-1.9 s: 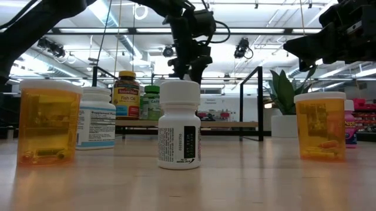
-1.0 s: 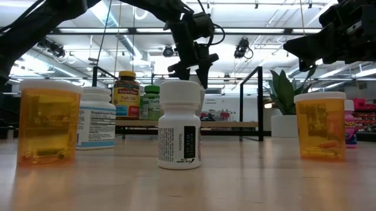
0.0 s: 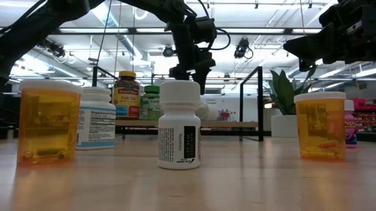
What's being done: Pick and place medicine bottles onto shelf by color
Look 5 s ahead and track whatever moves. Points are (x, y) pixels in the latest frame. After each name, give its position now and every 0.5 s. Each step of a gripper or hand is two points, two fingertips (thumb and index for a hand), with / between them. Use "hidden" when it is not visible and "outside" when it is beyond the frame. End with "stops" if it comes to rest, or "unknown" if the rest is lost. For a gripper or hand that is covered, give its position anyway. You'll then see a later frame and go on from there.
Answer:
white medicine bottle with red label: (195, 111) (192, 118) (189, 126) (188, 129) stops
robot's left gripper: (190, 94)/(202, 95) (188, 105)/(200, 104) (193, 110)/(203, 108) (209, 79)/(216, 80) (213, 43)/(216, 42) (199, 47)/(200, 47) (187, 32)/(188, 31) (195, 32)/(196, 31) (190, 26)/(191, 26) (201, 59)/(202, 59) (210, 68)/(210, 68)

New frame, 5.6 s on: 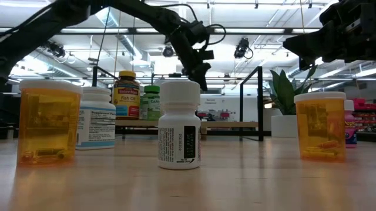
human hand: outside (76, 0)/(164, 8) (69, 0)/(161, 18) (58, 0)/(155, 34) (48, 3)/(153, 53) (32, 13)/(141, 67) (36, 35)/(136, 79) (28, 37)/(122, 88) (29, 30)/(116, 87) (40, 19)/(127, 80) (42, 10)/(131, 74)
robot's left gripper: (205, 89)/(207, 89) (206, 104)/(211, 107) (199, 112)/(201, 115) (202, 115)/(203, 118) (200, 117)/(201, 120) (197, 121)/(198, 124) (196, 122)/(198, 125) (195, 123)/(197, 126) (195, 123)/(196, 126) (196, 123)/(197, 125) (198, 122)/(198, 124)

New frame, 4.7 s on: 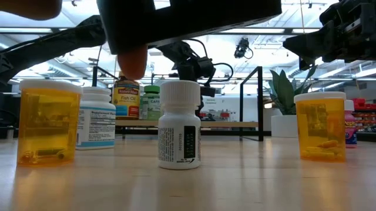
white medicine bottle with red label: hidden hidden hidden hidden (175, 129) (171, 129) (171, 129) (175, 128) (184, 109) (201, 90) (219, 71)
human hand: (46, 15)/(134, 77) (39, 7)/(130, 69) (29, 0)/(127, 53) (12, 0)/(107, 50) (0, 2)/(79, 70) (0, 11)/(58, 100) (0, 9)/(63, 91) (2, 9)/(92, 78) outside outside outside
robot's left gripper: (198, 122)/(198, 124) (198, 121)/(198, 123) (195, 119)/(196, 121) (188, 117)/(191, 121) (185, 120)/(188, 123) (184, 128)/(187, 130) (185, 127)/(187, 130) (189, 126)/(190, 129) (202, 100)/(205, 102) (226, 63)/(230, 56) (238, 62)/(240, 53)

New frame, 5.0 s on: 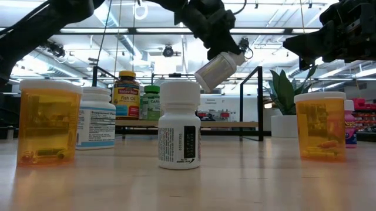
white medicine bottle with red label: (219, 71) (232, 37) (238, 7) (239, 0) (236, 0) (237, 0) hidden hidden hidden (235, 0) (235, 1)
robot's left gripper: (238, 62)/(240, 53) (248, 29)/(250, 20) outside outside outside outside outside outside outside outside outside
robot's right gripper: (285, 42)/(282, 45) (285, 42)/(282, 45) (287, 7)/(285, 10) outside outside outside outside outside outside outside outside

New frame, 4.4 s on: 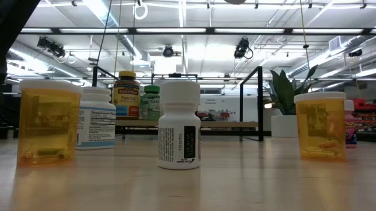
white medicine bottle with red label: (235, 0) (235, 1) (235, 4) (234, 7) (216, 18) (201, 21) (186, 25) (178, 36) (172, 50) (174, 73) (178, 89)
robot's left gripper: outside outside outside outside outside (128, 1)/outside (105, 23)/(100, 11) (91, 19)/(77, 5) (90, 28)/(78, 10) (91, 26)/(78, 13) (91, 26)/(78, 13)
robot's right gripper: outside outside outside outside (205, 1)/(210, 13) (186, 9)/(199, 19) (169, 10)/(185, 18) (165, 33)/(182, 40) (157, 36)/(175, 45) (165, 66)/(183, 69) (172, 77)/(190, 79)

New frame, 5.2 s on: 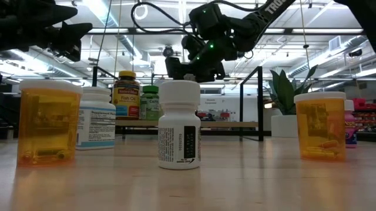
robot's right gripper: (173, 81)/(192, 81) (172, 89)/(191, 89) (174, 90)/(193, 90) (174, 89)/(192, 89) (177, 80)/(197, 79) (178, 97)/(197, 95) (173, 98)/(194, 95) (169, 79)/(191, 77) (171, 59)/(191, 58) (179, 66)/(196, 65) (178, 63)/(193, 61)

